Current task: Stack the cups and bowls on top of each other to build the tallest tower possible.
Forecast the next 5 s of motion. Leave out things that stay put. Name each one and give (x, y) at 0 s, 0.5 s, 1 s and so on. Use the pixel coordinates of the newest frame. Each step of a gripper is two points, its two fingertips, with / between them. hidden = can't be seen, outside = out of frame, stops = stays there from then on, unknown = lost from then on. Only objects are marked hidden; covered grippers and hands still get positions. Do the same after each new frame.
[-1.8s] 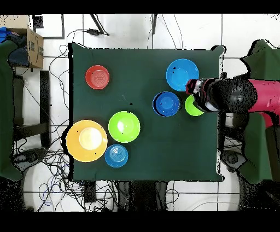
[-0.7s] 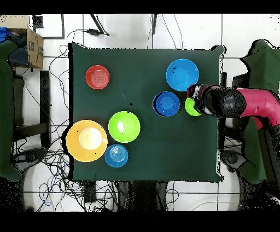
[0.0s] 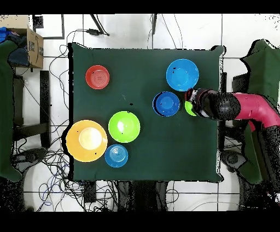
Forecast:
gripper: (188, 92)/(196, 94) (190, 96)/(198, 99) (195, 98)/(203, 101) (196, 99)/(203, 102) (198, 100)/(205, 102) (199, 101)/(206, 104) (202, 100)/(209, 102) (205, 99)/(213, 101) (203, 99)/(210, 102) (198, 102)/(204, 104) (201, 102)/(201, 102)

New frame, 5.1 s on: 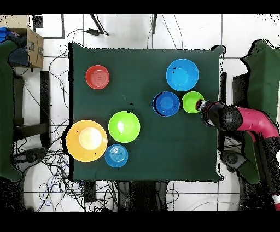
small green cup: (193, 102) (199, 100) (206, 100) (208, 101) (209, 101) (207, 100) (205, 99) (202, 96) (199, 91) (194, 88) (190, 86)
gripper: (201, 102)/(201, 102) (208, 100)/(208, 100) (217, 100)/(217, 100) (219, 102)/(219, 102) (220, 102)/(220, 102) (219, 102)/(219, 102) (219, 100)/(219, 100) (216, 97)/(216, 97) (213, 93)/(213, 93) (209, 88)/(209, 88) (205, 87)/(205, 87)

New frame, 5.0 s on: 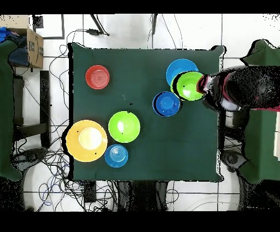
small green cup: (190, 86) (186, 84) (182, 81) (179, 78) (177, 77) (172, 75) (165, 73) (159, 71) (156, 69) (155, 70) (156, 73)
gripper: (205, 87)/(205, 87) (201, 86)/(201, 86) (196, 82)/(196, 82) (193, 79)/(193, 79) (191, 78)/(191, 78) (187, 76)/(187, 76) (178, 74)/(178, 74) (172, 71)/(172, 71) (169, 68)/(169, 68) (168, 69)/(168, 69) (168, 73)/(168, 73)

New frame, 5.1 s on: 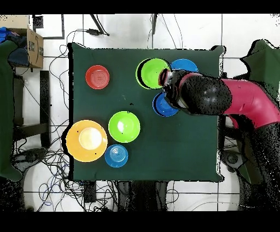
small green cup: (156, 74) (157, 74) (161, 75) (163, 77) (164, 78) (164, 79) (165, 79) (166, 80) (166, 80) (167, 80) (165, 84)
gripper: (168, 73)/(168, 73) (170, 74)/(170, 74) (174, 75)/(174, 75) (174, 78)/(174, 78) (176, 79)/(176, 79) (175, 80)/(175, 80) (176, 80)/(176, 80) (177, 80)/(177, 80) (177, 80)/(177, 80) (178, 81)/(178, 81) (176, 85)/(176, 85)

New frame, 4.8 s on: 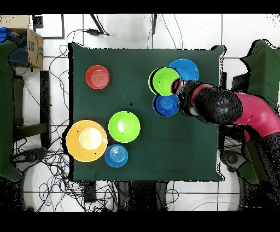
small green cup: (166, 82) (164, 88) (166, 93) (172, 96) (175, 98) (173, 100) (169, 104) (166, 107) (165, 107) stops
gripper: (177, 82)/(177, 82) (174, 88)/(174, 88) (175, 93)/(175, 93) (184, 97)/(184, 97) (186, 98)/(186, 98) (184, 99)/(184, 99) (180, 104)/(180, 104) (177, 108)/(177, 108) (175, 106)/(175, 106) stops

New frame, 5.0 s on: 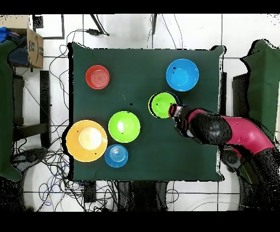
small green cup: (164, 105) (165, 105) (167, 104) (167, 103) (168, 102) (168, 103) (167, 104) (166, 103) (168, 100) stops
gripper: (173, 105)/(173, 105) (175, 105)/(175, 105) (176, 104)/(176, 104) (177, 103)/(177, 103) (177, 103)/(177, 103) (178, 102)/(178, 102) (177, 102)/(177, 102) (176, 102)/(176, 102) (178, 99)/(178, 99) (181, 97)/(181, 97) (180, 99)/(180, 99)

